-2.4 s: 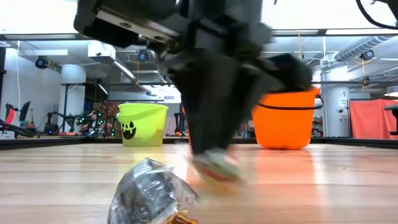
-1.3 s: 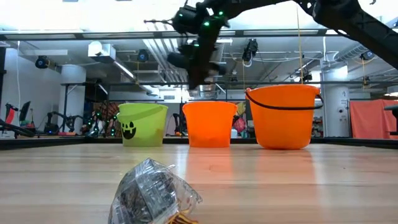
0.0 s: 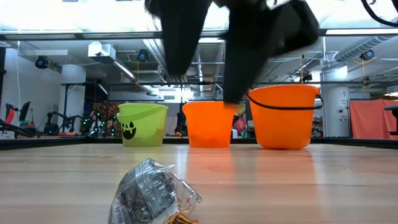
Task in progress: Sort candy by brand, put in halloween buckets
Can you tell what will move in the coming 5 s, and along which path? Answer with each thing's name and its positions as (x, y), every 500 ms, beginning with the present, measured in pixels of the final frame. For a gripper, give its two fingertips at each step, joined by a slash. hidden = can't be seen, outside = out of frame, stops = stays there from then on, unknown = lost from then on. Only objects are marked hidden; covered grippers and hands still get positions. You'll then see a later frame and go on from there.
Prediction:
brown and yellow wrapped candy: (153, 197) (88, 195) (50, 194) (50, 194) (128, 167) (232, 62) hidden hidden hidden hidden hidden
robot's left gripper: outside outside outside outside outside outside outside outside outside outside (116, 27)/(116, 27)
robot's right gripper: (188, 50)/(232, 80) (137, 158)/(204, 172) (85, 58)/(140, 89) outside/(107, 190) (73, 158)/(87, 163) (235, 32)/(235, 32) (282, 74)/(283, 74) (230, 36)/(233, 43) (244, 10)/(243, 17) outside (325, 6)/(319, 13)

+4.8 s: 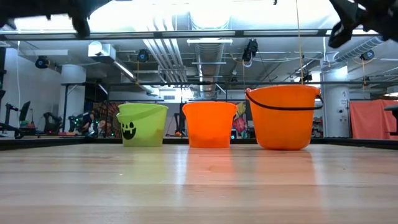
robot's left gripper: outside (116, 55)/(116, 55) (117, 57)/(117, 57) (118, 61)/(118, 61) (119, 66)/(119, 66) (119, 69)/(119, 69) stops
robot's right gripper: outside (320, 17)/(315, 23) (320, 19)/(314, 26) (328, 13)/(322, 19) (327, 54)/(321, 56) (335, 49)/(328, 48) stops

